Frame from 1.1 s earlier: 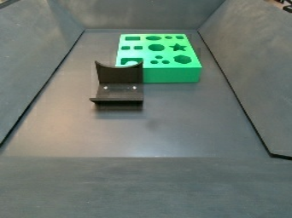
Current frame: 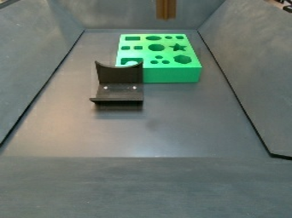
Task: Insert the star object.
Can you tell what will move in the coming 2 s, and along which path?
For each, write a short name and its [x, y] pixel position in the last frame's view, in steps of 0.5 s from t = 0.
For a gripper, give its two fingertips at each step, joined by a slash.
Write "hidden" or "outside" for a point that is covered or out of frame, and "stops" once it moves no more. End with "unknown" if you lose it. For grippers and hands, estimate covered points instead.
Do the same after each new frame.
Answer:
brown star peg: [166, 3] [176, 26] [179, 30] [180, 32] [175, 35]
robot gripper: outside [171, 15]/[188, 15] [173, 14]/[189, 16] [174, 15]/[189, 19] [170, 18]/[185, 22]

